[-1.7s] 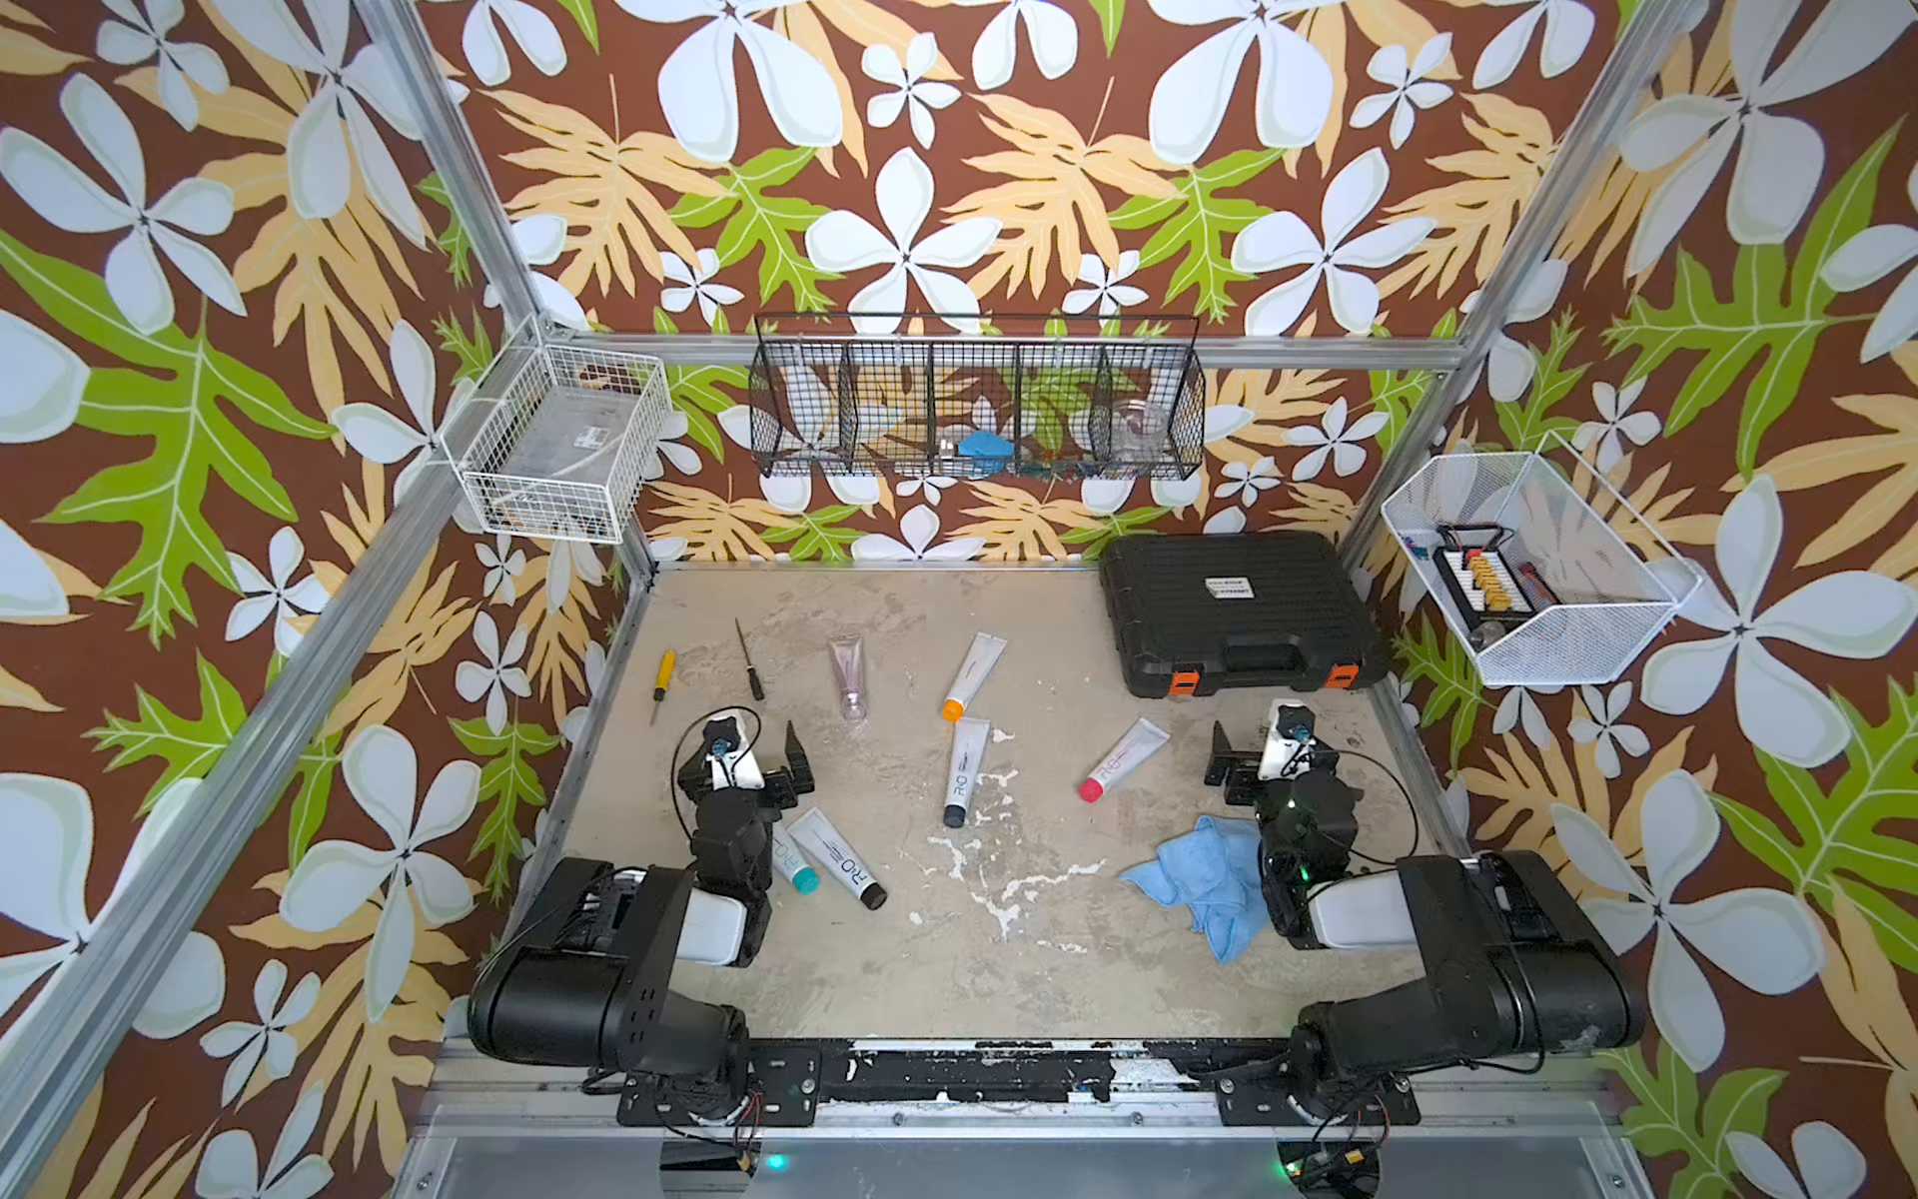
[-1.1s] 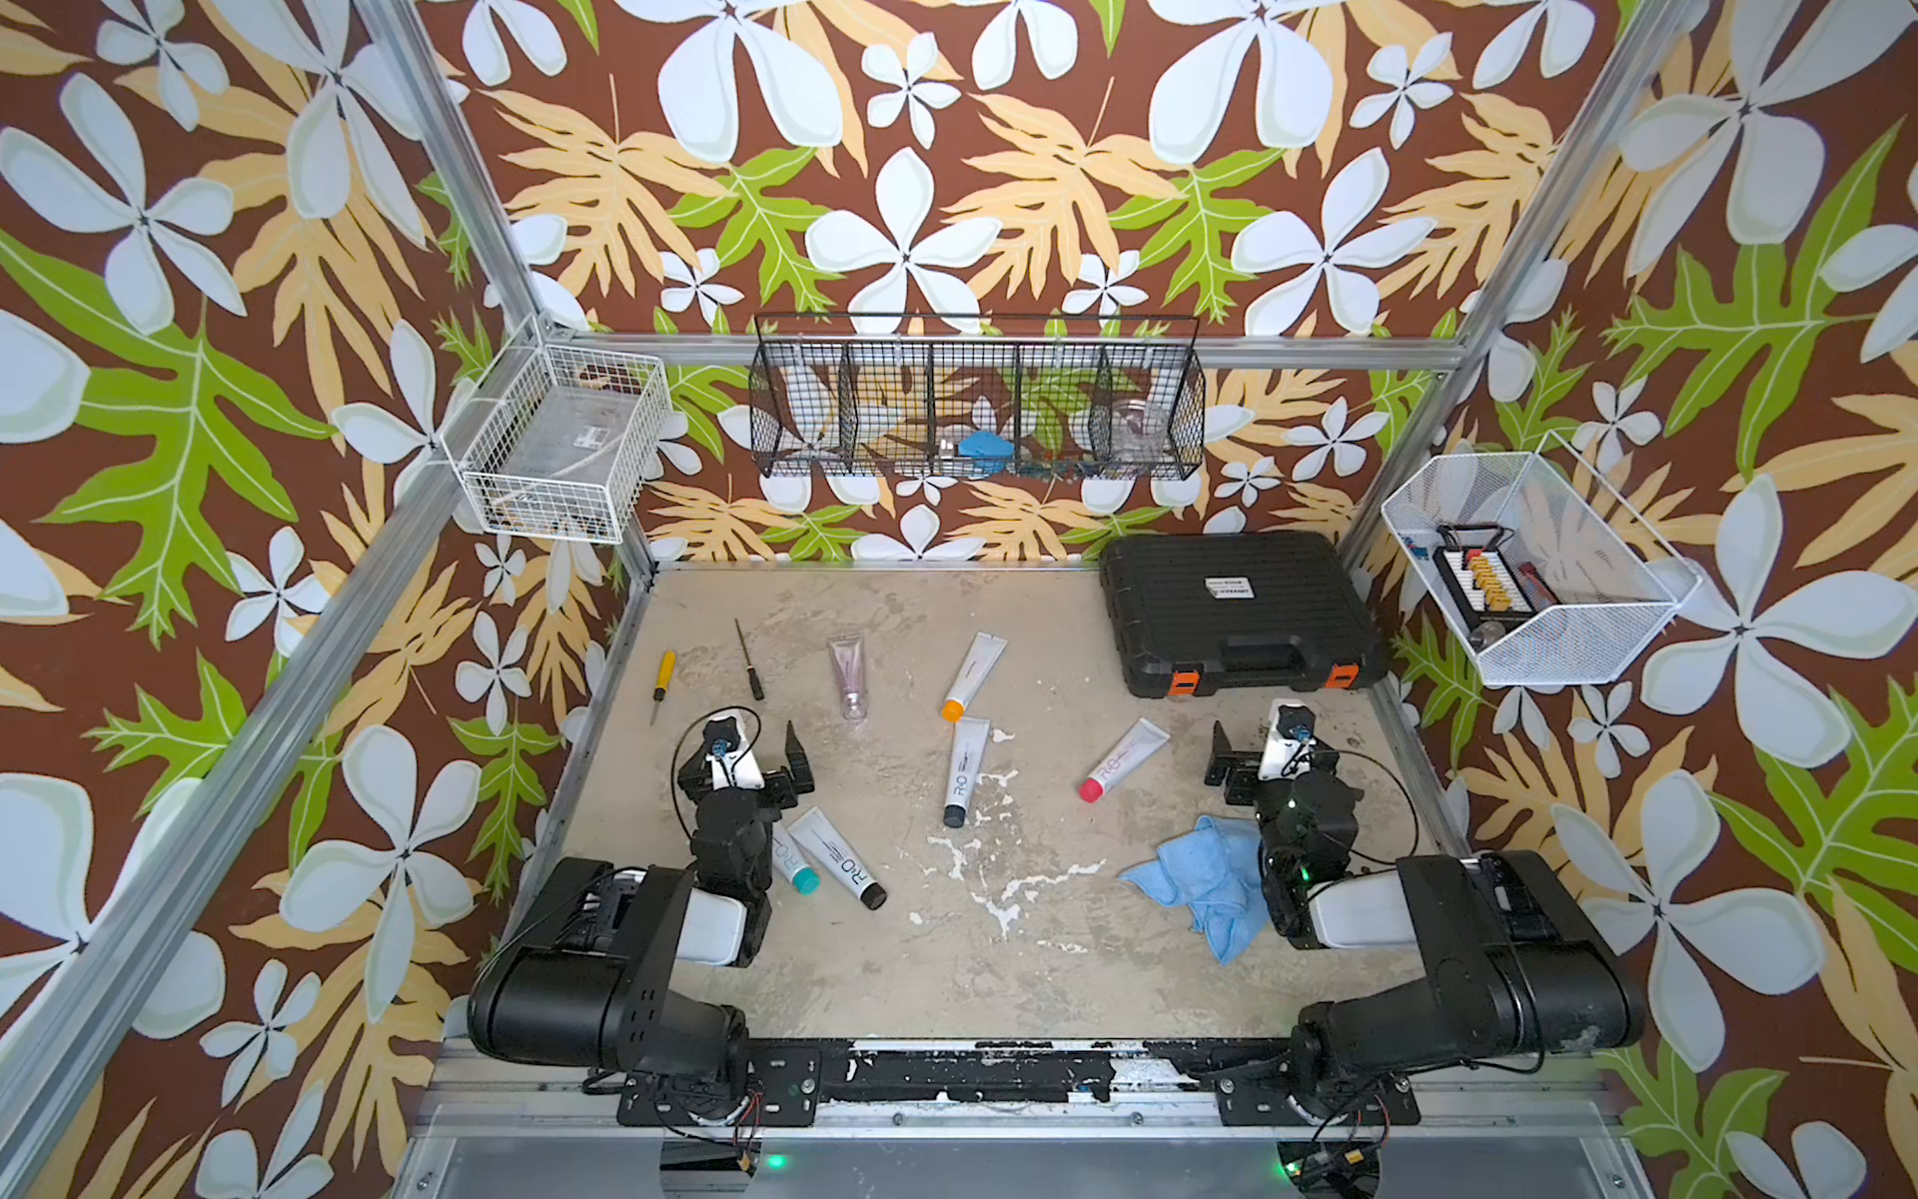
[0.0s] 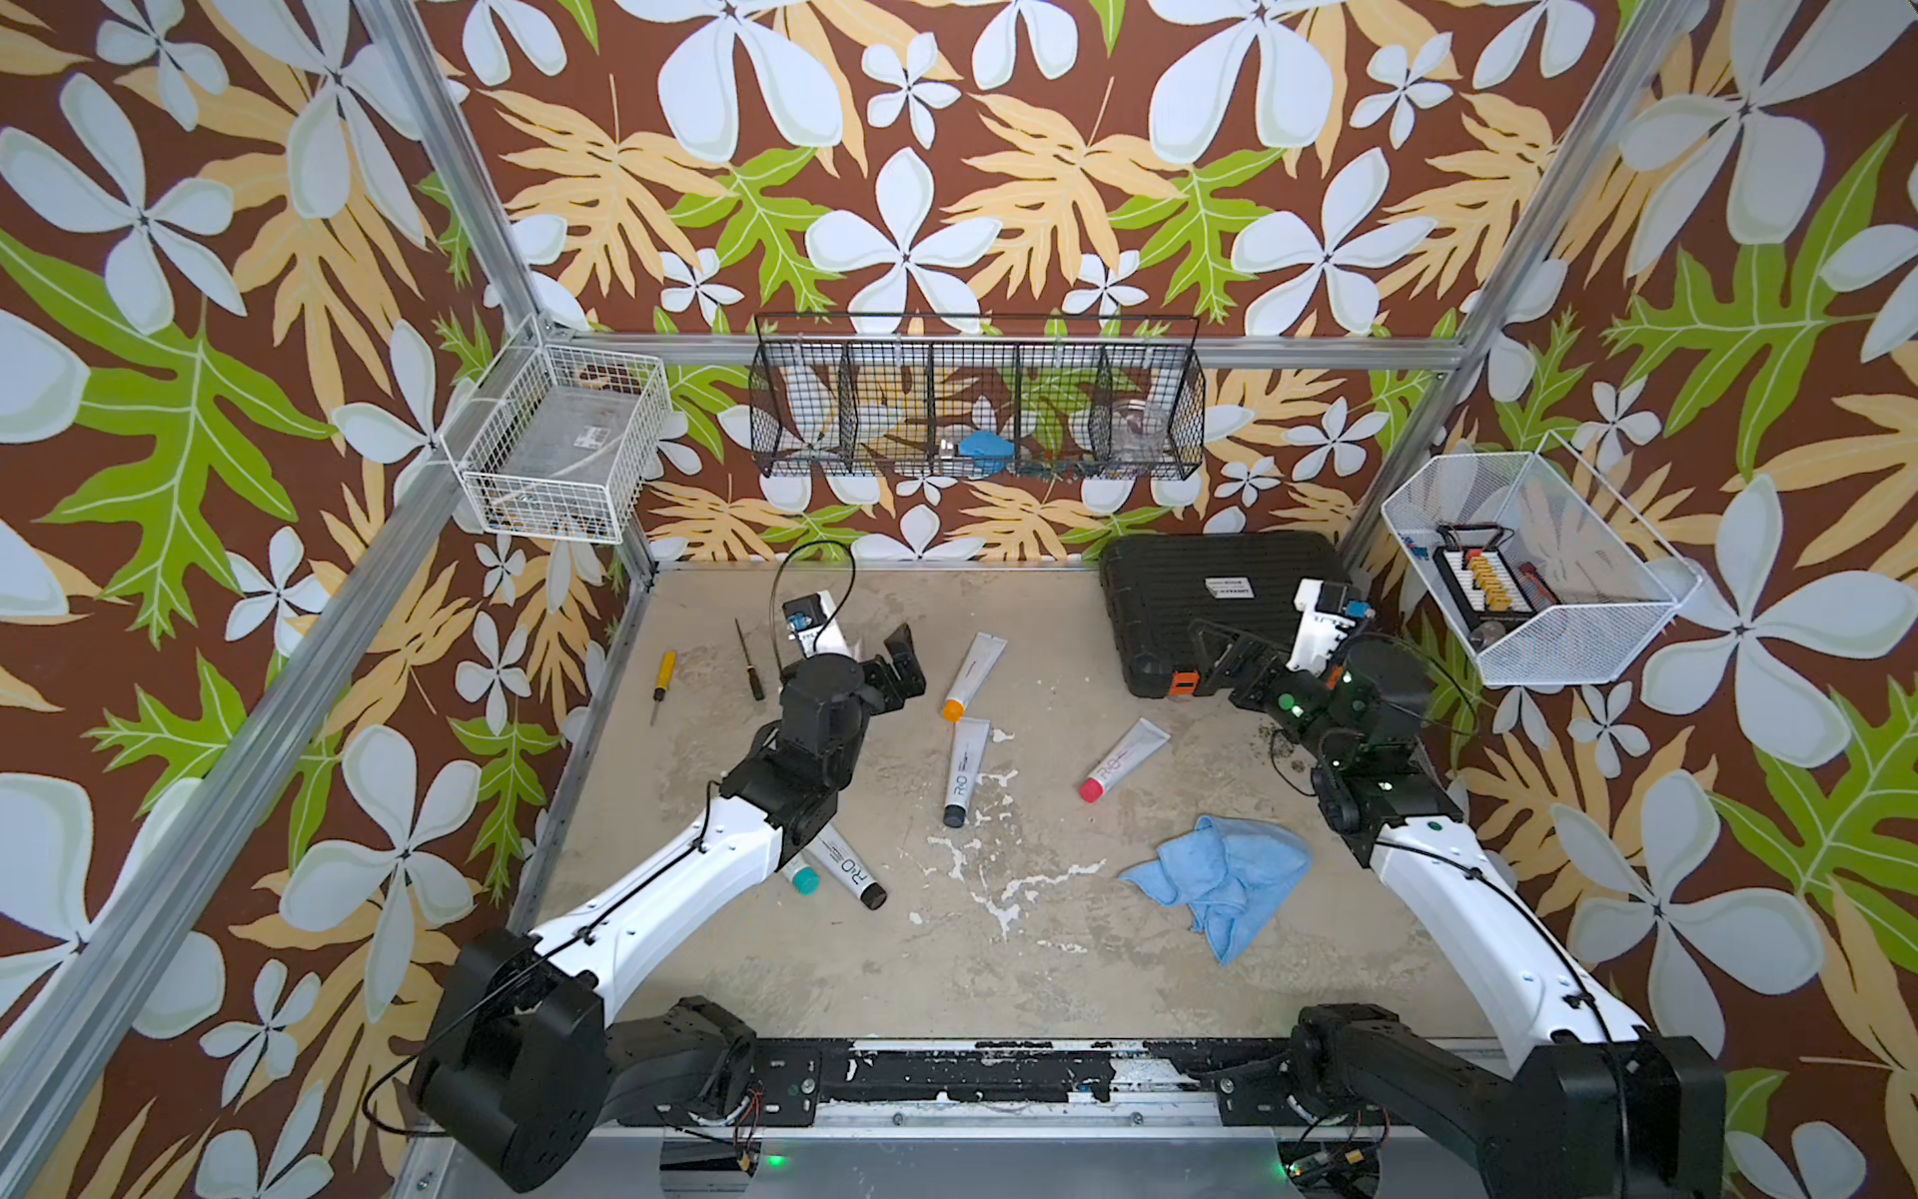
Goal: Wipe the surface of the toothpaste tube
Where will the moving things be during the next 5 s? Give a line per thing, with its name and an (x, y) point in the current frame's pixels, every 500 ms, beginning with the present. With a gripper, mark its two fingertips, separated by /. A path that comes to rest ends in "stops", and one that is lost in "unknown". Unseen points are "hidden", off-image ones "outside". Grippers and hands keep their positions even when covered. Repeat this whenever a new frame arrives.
blue cloth: (1217, 881) (1217, 881) (1217, 881) (1217, 881) (1207, 875) (1192, 865) (1213, 790) (1251, 749) stops
robot's left gripper: (835, 650)/(909, 630) (882, 721)/(951, 712) (851, 711)/(916, 696) (862, 720)/(925, 705) (871, 727)/(935, 714) (887, 726)/(949, 714) (960, 728)/(1014, 730) (1058, 761)/(1104, 777) (1076, 776)/(1111, 793) stops
robot's right gripper: (1192, 624)/(1238, 638) (1114, 714)/(1164, 728) (1121, 744)/(1178, 759) (1209, 802)/(1281, 836) (1199, 849)/(1259, 882) (1216, 855)/(1219, 857) (1229, 750)/(1233, 751) (1289, 731)/(1293, 733) (1284, 727)/(1287, 730) stops

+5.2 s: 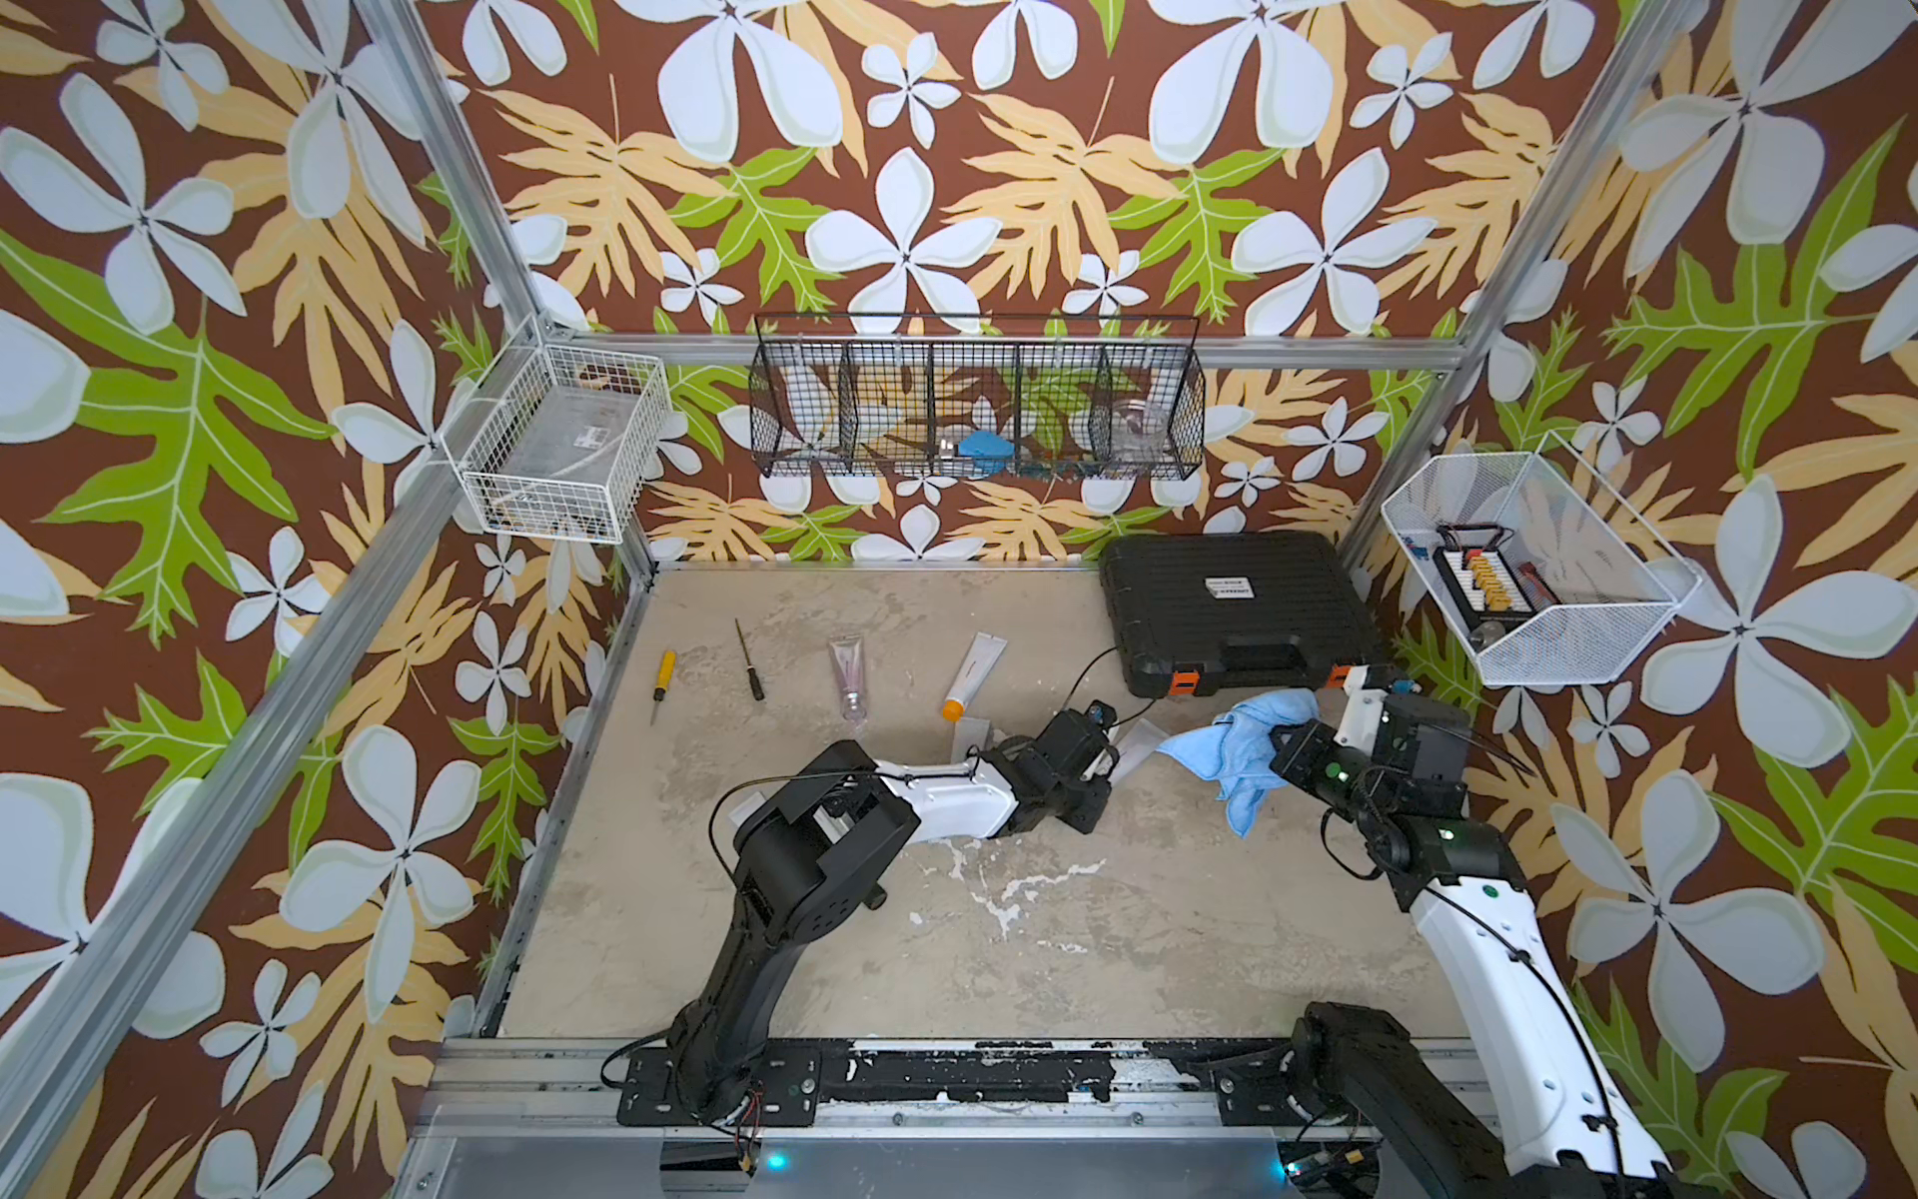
blue cloth: (1241, 749) (1232, 752) (1190, 785) (1140, 819) (1110, 826) (1096, 834) (1088, 847) (1085, 855) (1100, 844) (1115, 834) (1126, 827)
toothpaste tube with pink cap: (1124, 758) (1118, 764) (1076, 812) (1058, 843) (1055, 856) (1055, 857) hidden hidden hidden hidden (1061, 857)
robot's left gripper: (1083, 784)/(1107, 798) (1083, 792)/(1100, 802) (1042, 834)/(1059, 846) (1031, 854)/(1046, 869) stops
robot's right gripper: (1273, 730)/(1277, 733) (1262, 734)/(1265, 736) (1213, 763)/(1216, 765) (1158, 797)/(1160, 798) (1127, 802)/(1130, 803) (1108, 812)/(1112, 813) (1069, 820)/(1072, 821) (1058, 837)/(1061, 837) (1056, 840)/(1060, 841) (1111, 818)/(1115, 819) (1132, 809)/(1136, 809)

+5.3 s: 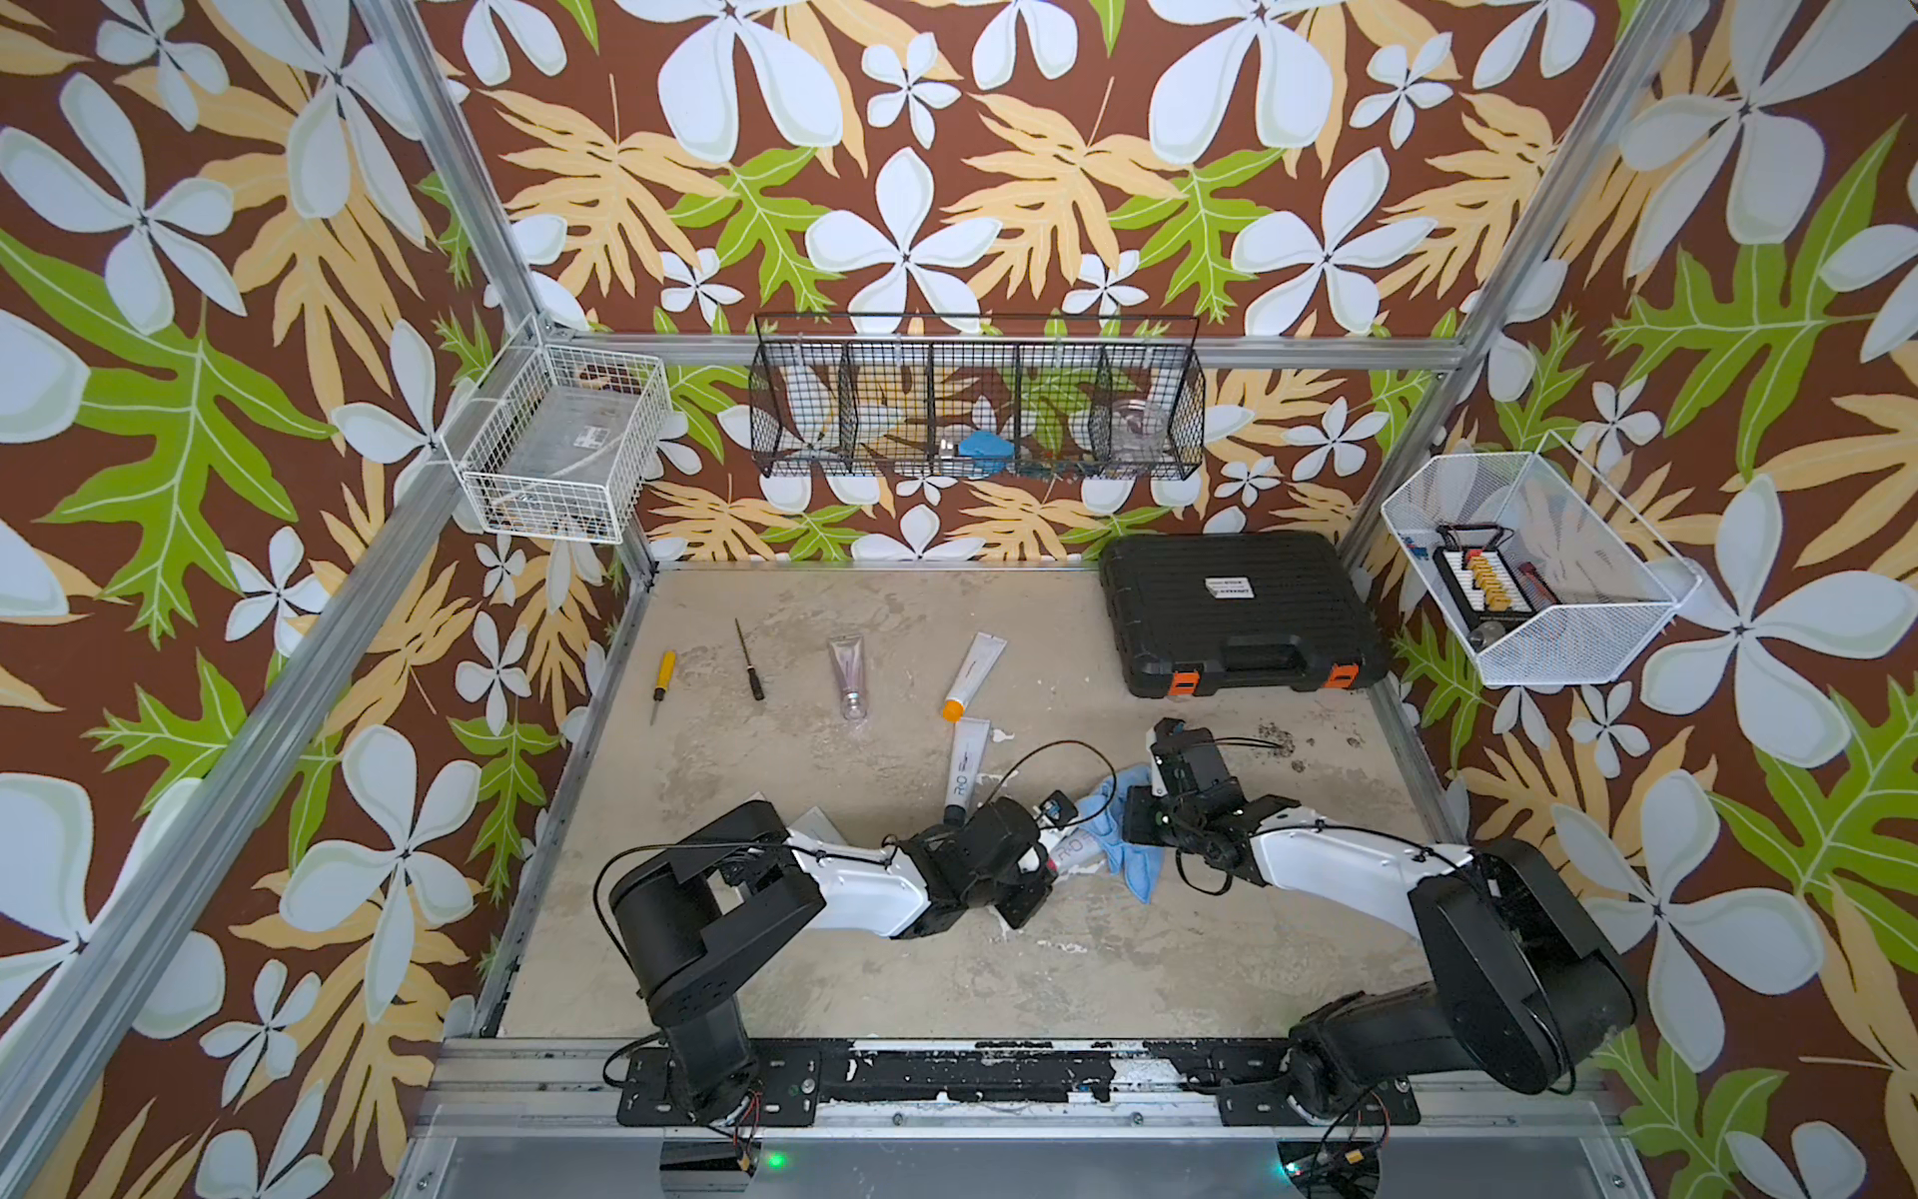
blue cloth: (1130, 827) (1094, 836) (1084, 852) (1087, 852) (1109, 841) (1127, 833) (1107, 840) (1087, 854) (1084, 857) (1100, 844) (1126, 827)
robot's right gripper: (1127, 811)/(1131, 812) (1085, 818)/(1089, 818) (1065, 836)/(1068, 836) (1065, 836)/(1069, 836) (1112, 820)/(1116, 820) (1131, 815)/(1135, 815) (1099, 823)/(1102, 823) (1065, 836)/(1068, 836) (1063, 839)/(1066, 839) (1094, 823)/(1097, 823) (1134, 816)/(1138, 816)

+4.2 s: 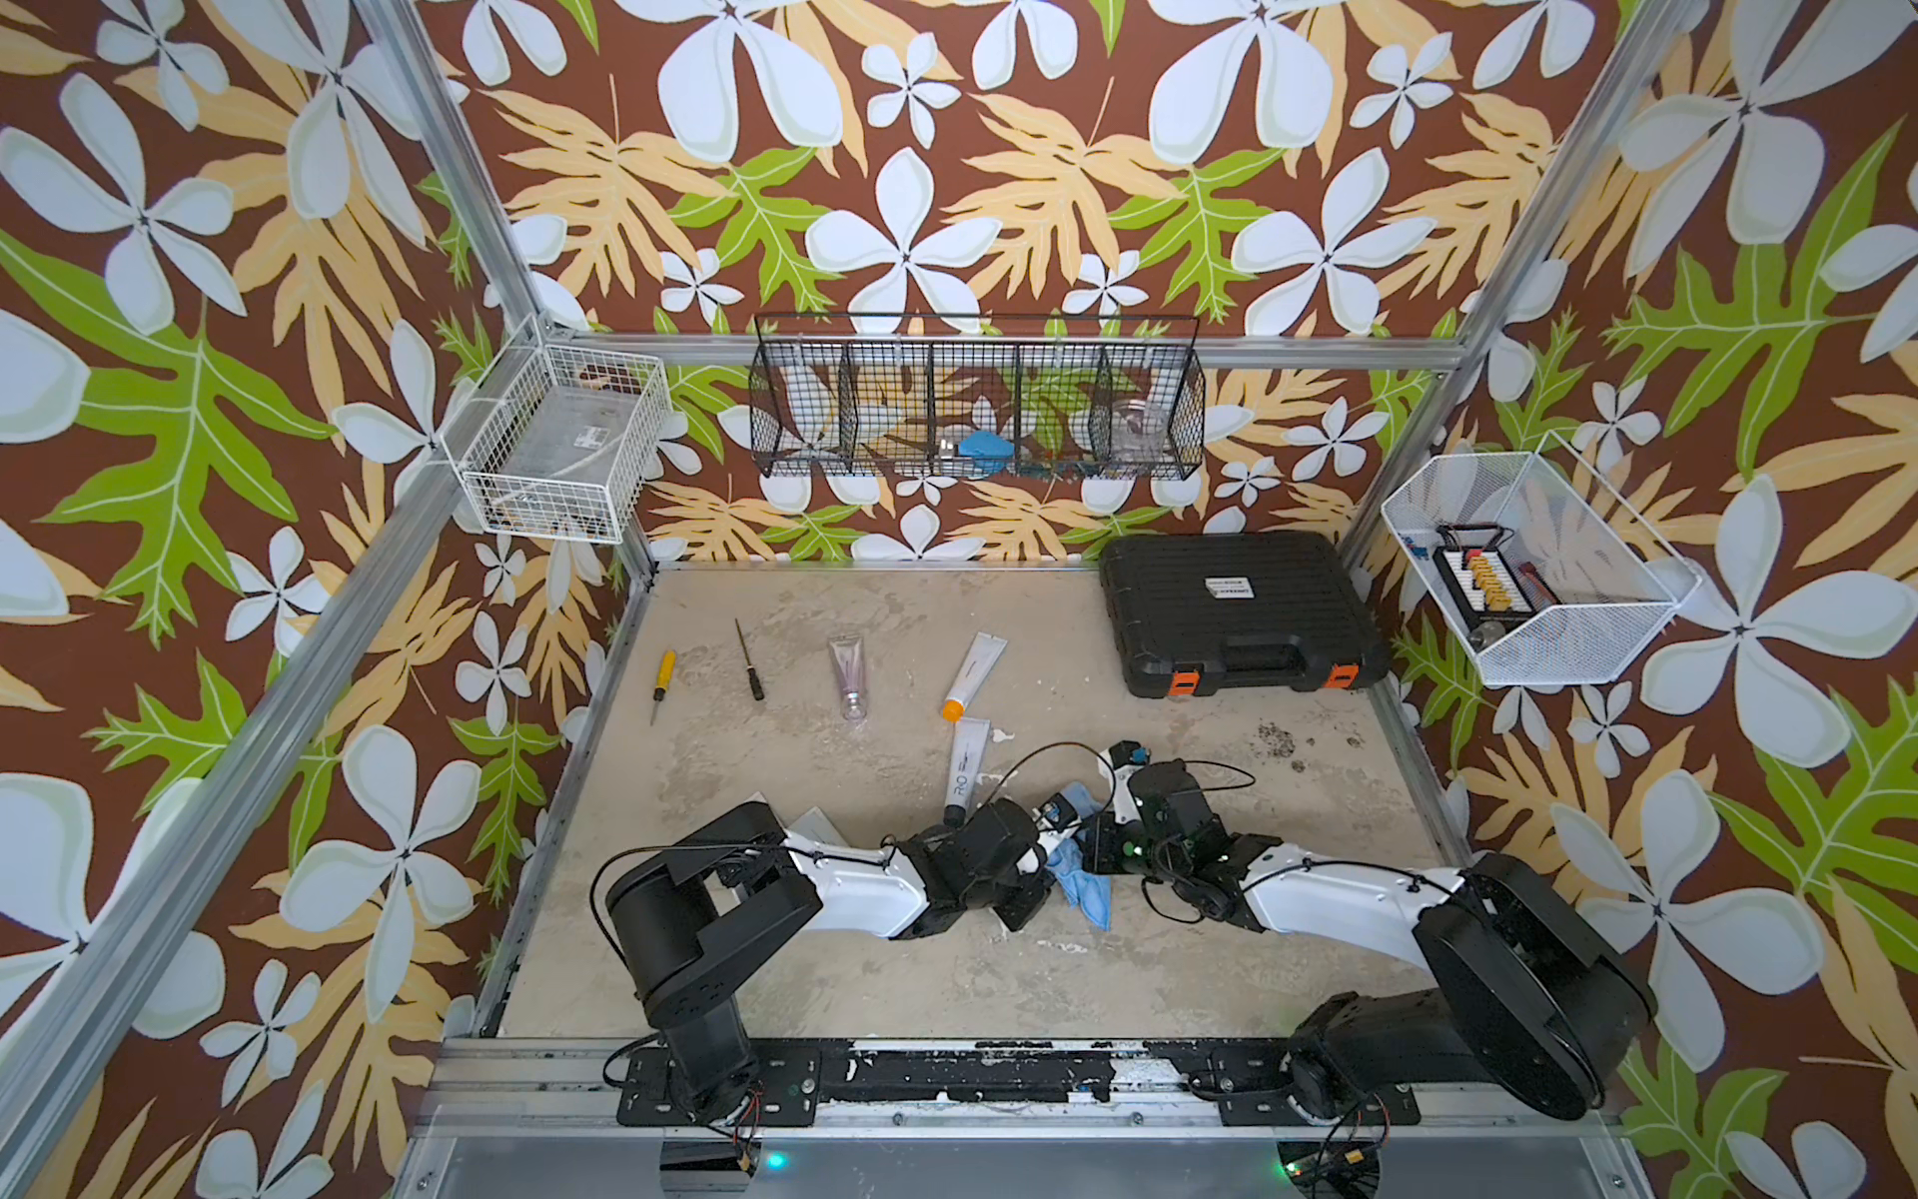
blue cloth: (1085, 854) (1111, 837) (1136, 820) (1161, 806) (1179, 806) (1198, 806) (1197, 809) (1196, 812) (1192, 814) (1187, 812) (1175, 812)
toothpaste tube with pink cap: hidden hidden hidden (1070, 851) hidden hidden (1091, 689) stops
robot's left gripper: (1039, 864)/(1053, 880) (1039, 862)/(1053, 879) (1036, 863)/(1050, 879) (1033, 861)/(1047, 877) (1049, 801)/(1067, 812) (1084, 732)/(1104, 734) (1083, 720)/(1102, 720) (1087, 728)/(1112, 728) (1105, 733)/(1139, 734) (1056, 694)/(1098, 697) (942, 752)/(987, 756)
robot's right gripper: (1072, 833)/(1076, 833) (1116, 817)/(1120, 818) (1157, 812)/(1161, 813) (1177, 776)/(1181, 777) (1228, 759)/(1232, 761) (1229, 785)/(1233, 787) (1220, 787)/(1224, 789) (1220, 790)/(1224, 791) (1217, 795)/(1220, 796) (1208, 792)/(1212, 793) (1198, 789)/(1201, 790)

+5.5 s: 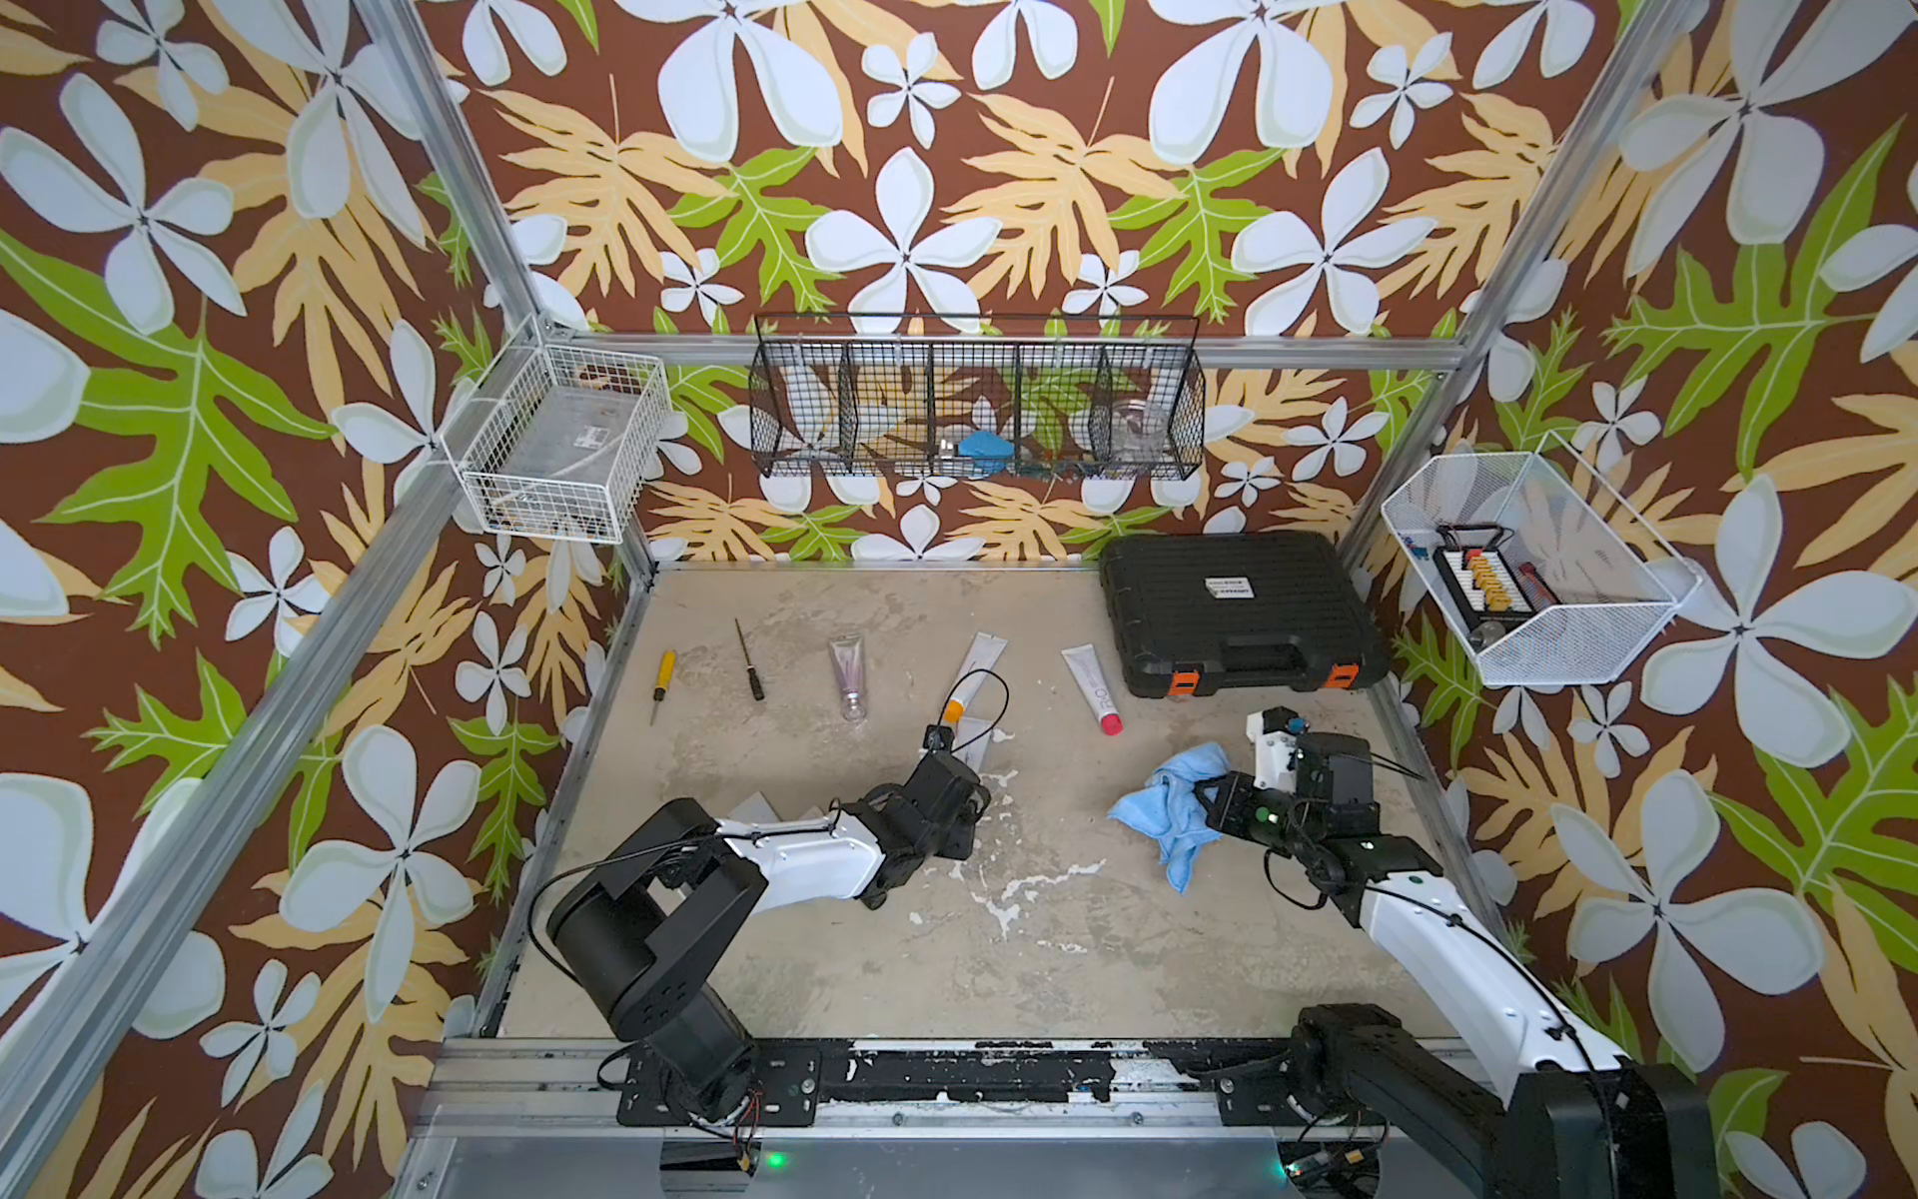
blue cloth: (1172, 809) (1170, 804) (1167, 799) (1163, 797) (1137, 820) (1108, 843) (1079, 860) (1066, 875) (1069, 871) (1085, 861) (1104, 850)
toothpaste tube with dark cap: (965, 770) (990, 785) (1014, 800) (1041, 826) (1051, 867) stops
robot's left gripper: (929, 810)/(970, 816) (936, 814)/(966, 820) (952, 822)/(970, 827) (1004, 860)/(1020, 873) (1023, 888)/(1037, 904) stops
robot's right gripper: (1195, 787)/(1198, 788) (1194, 789)/(1197, 790) (1194, 778)/(1197, 779) (1185, 772)/(1188, 774) (1149, 797)/(1152, 798) (1113, 829)/(1117, 830) (1073, 839)/(1076, 840) (1041, 855)/(1044, 856) (1056, 850)/(1060, 850) (1121, 823)/(1125, 823) (1132, 826)/(1135, 826)

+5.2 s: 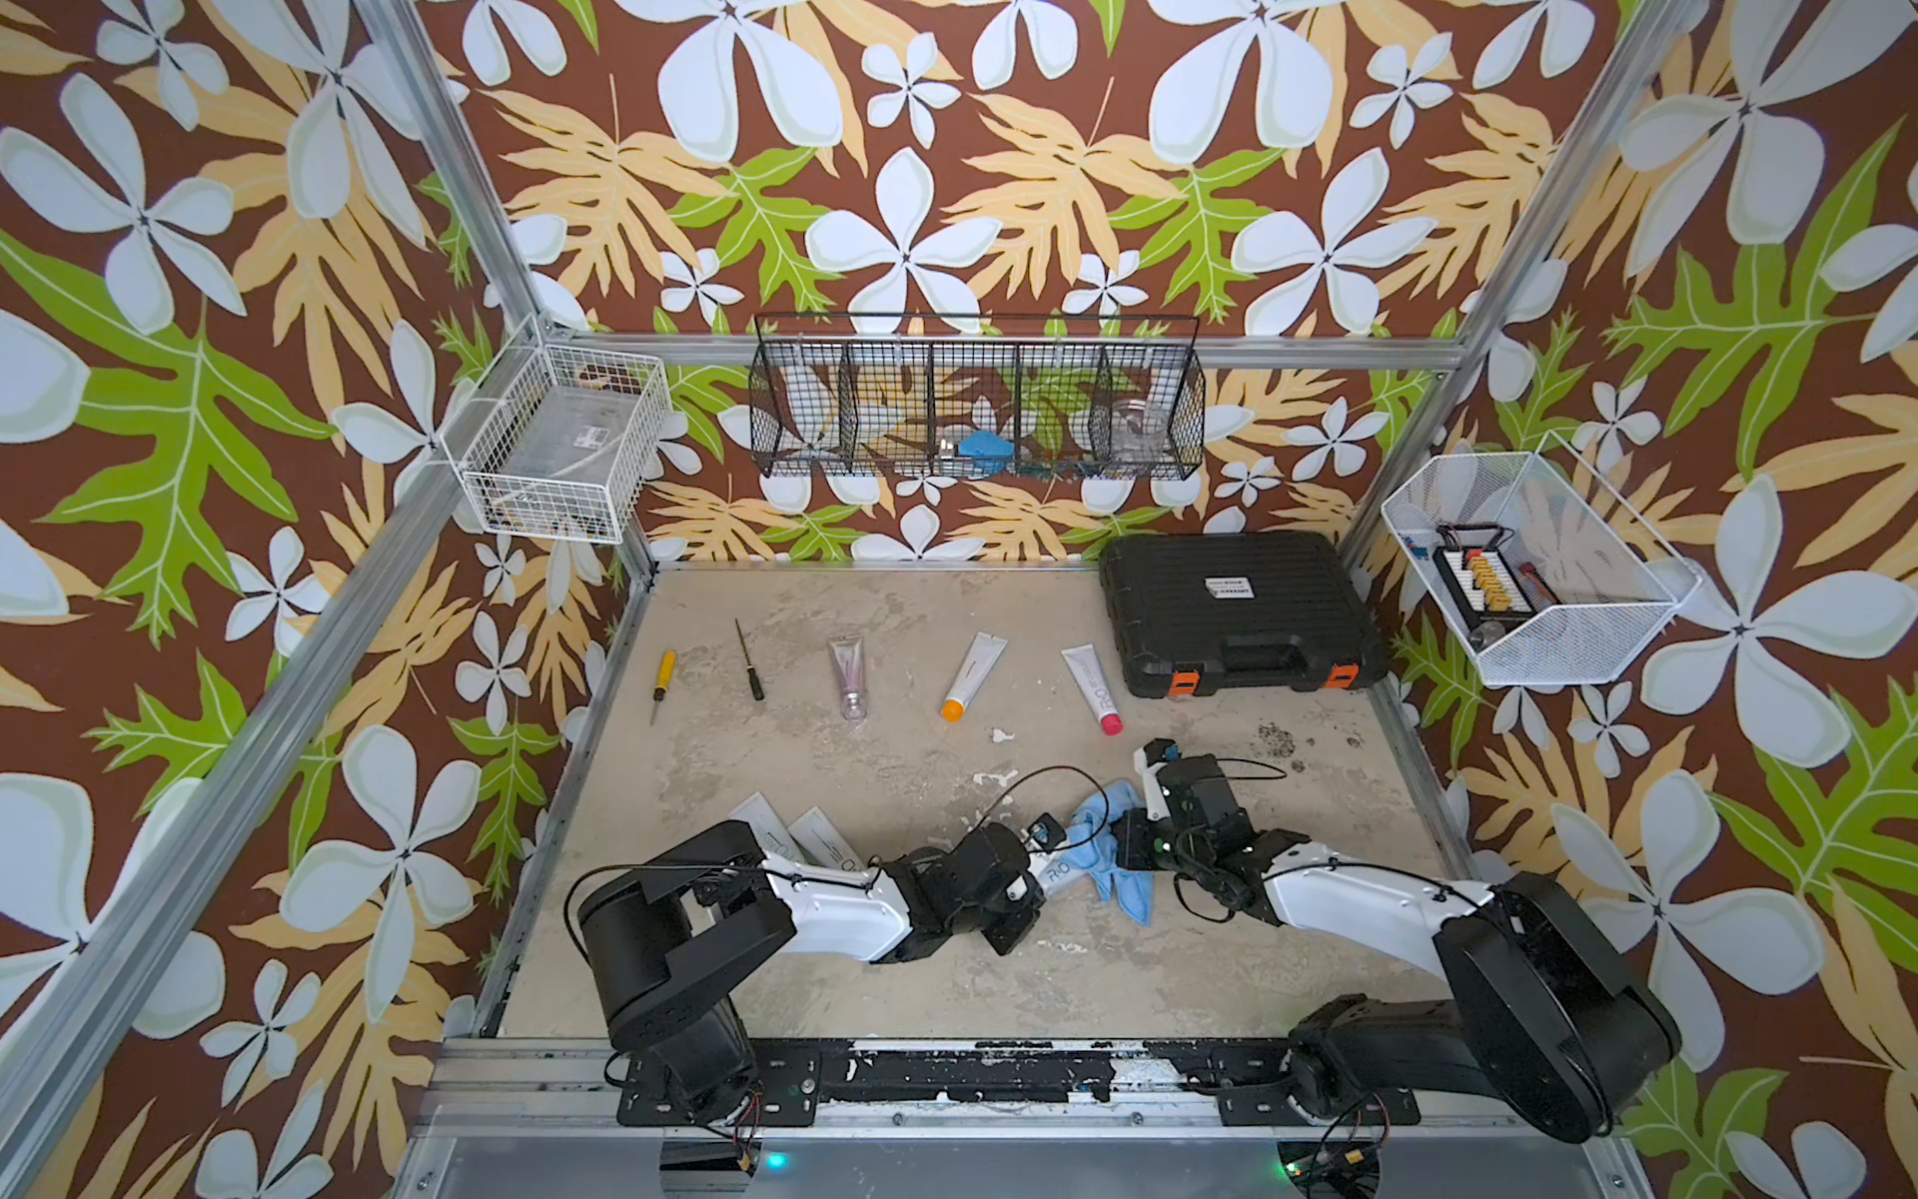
blue cloth: (1112, 845) (1071, 869) (1067, 884) (1088, 854) (1103, 849) (1112, 846) (1097, 852) (1082, 857) (1073, 862) stops
robot's right gripper: (1110, 831)/(1114, 831) (1046, 855)/(1050, 855) (1052, 857)/(1055, 857) (1096, 833)/(1099, 833) (1139, 827)/(1143, 828) (1108, 826)/(1111, 826) (1054, 846)/(1057, 846) (1054, 853)/(1058, 853) (1095, 827)/(1098, 827) (1123, 820)/(1127, 821) (1083, 836)/(1087, 836)

